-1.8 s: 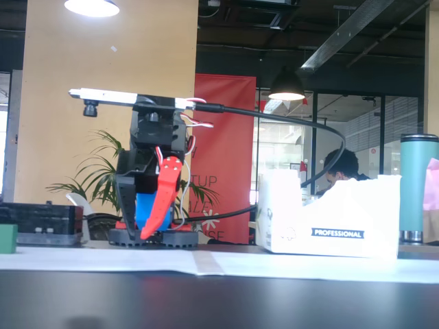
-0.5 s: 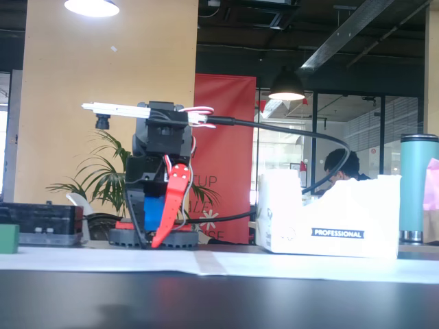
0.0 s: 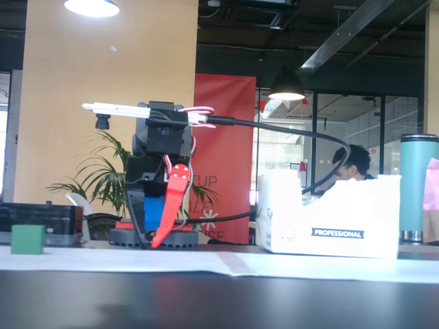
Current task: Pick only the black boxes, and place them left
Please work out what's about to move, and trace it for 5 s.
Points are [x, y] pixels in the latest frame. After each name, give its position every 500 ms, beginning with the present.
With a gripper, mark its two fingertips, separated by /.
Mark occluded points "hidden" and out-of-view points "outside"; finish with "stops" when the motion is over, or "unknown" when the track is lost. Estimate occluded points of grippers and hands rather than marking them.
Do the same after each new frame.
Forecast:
green cube: [28, 239] [53, 240] [73, 241] [93, 241] [114, 242] [136, 243] [152, 244] [168, 244] [186, 245] [201, 245] [219, 246]
red cube: hidden hidden hidden hidden hidden [5, 245] [15, 245] [34, 245] [55, 246] [74, 246] [97, 247]
gripper: [149, 254]/[149, 254] [149, 255]/[159, 256] [149, 224]/[207, 227] [153, 154]/[226, 159] [126, 96]/[200, 112] [78, 76]/[156, 99] [29, 58]/[124, 90] outside/[60, 120] outside/[42, 166] outside/[25, 222] outside/[33, 257]

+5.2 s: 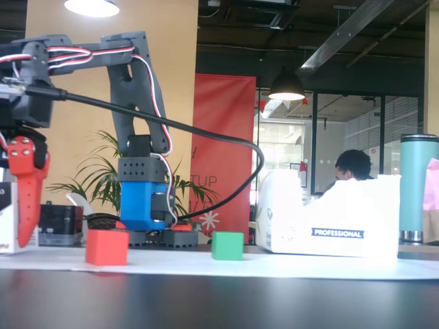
green cube: [228, 246] [242, 246] [259, 247] [276, 248] [292, 248] [311, 249] [326, 249] [338, 250] [356, 251] [376, 252] [396, 252]
red cube: [107, 247] [125, 248] [145, 249] [167, 249] [187, 250] [210, 250] [227, 251] [241, 252] [263, 253] [287, 254] [310, 255]
black and white box: [0, 218] [76, 205] [179, 146] [273, 121] [319, 117] [332, 155] [348, 223] stops
gripper: outside/[15, 259] [65, 246]/[97, 249] [168, 174]/[200, 170] [276, 143]/[305, 134] [321, 136]/[344, 127] [326, 175]/[351, 171] [330, 179]/[384, 178] [313, 137]/[375, 129] [222, 104]/[305, 100] [127, 89]/[218, 95] [48, 106]/[133, 120]

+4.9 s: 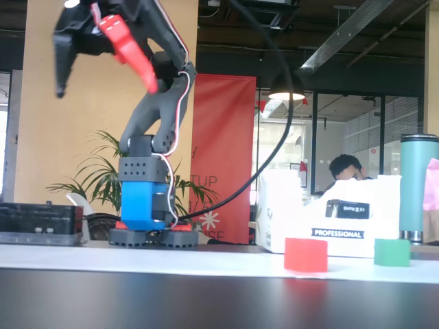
green cube: [392, 252] [410, 253] [425, 253] [436, 254] [438, 255] hidden hidden hidden hidden hidden hidden
red cube: [306, 255] [327, 256] [346, 257] [362, 258] [382, 258] [393, 259] [401, 259] [423, 260] [438, 260] hidden hidden
yellow cube: hidden [0, 242] [9, 242] [22, 243] [41, 244] [52, 244] [60, 245] [84, 245] [103, 246] [122, 247] [143, 247]
black and white box: hidden hidden [0, 217] [3, 217] [35, 216] [110, 200] [213, 146] [318, 105] [318, 124] [319, 148] [317, 186]
gripper: [65, 99]/[151, 111] [4, 123]/[85, 145] outside/[57, 180] outside/[48, 222] [12, 254]/[56, 260] [94, 239]/[130, 241] [202, 183]/[236, 181] [315, 138]/[342, 130] [309, 155]/[333, 149] [309, 176]/[333, 175] [297, 189]/[323, 193]

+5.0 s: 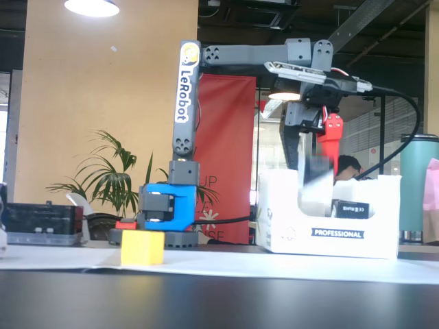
yellow cube: [143, 247] [159, 248] [173, 249] [191, 250] [216, 250] [236, 251] [256, 252] [275, 253] [289, 253] [303, 254] [326, 255]
black and white box: [0, 221] [2, 221] [7, 222] [24, 223] [49, 223] [70, 224] [93, 226] [114, 227] [129, 225] [180, 184] [271, 121]
gripper: [297, 189]/[323, 193] [300, 172]/[361, 176] [258, 130]/[329, 128] [164, 116]/[253, 123] [118, 110]/[212, 125] [73, 124]/[180, 146] [43, 159]/[162, 178] [77, 223]/[202, 231] [110, 260]/[149, 262] [158, 225]/[187, 226] [260, 144]/[285, 140]

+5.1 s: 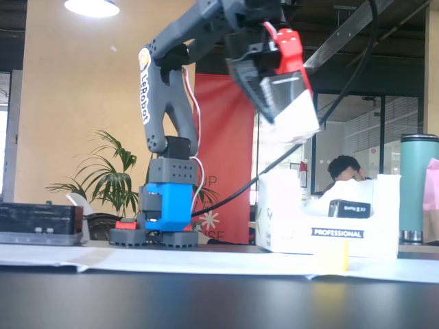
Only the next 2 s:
yellow cube: [331, 256] [350, 256] [366, 257] [382, 258] [399, 258]
black and white box: [290, 108] [306, 120] [312, 156] [317, 191] [318, 200]
gripper: [277, 136]/[301, 131] [302, 142]/[320, 138] [301, 173]/[320, 172] [298, 209]/[321, 210] [297, 195]/[361, 190]

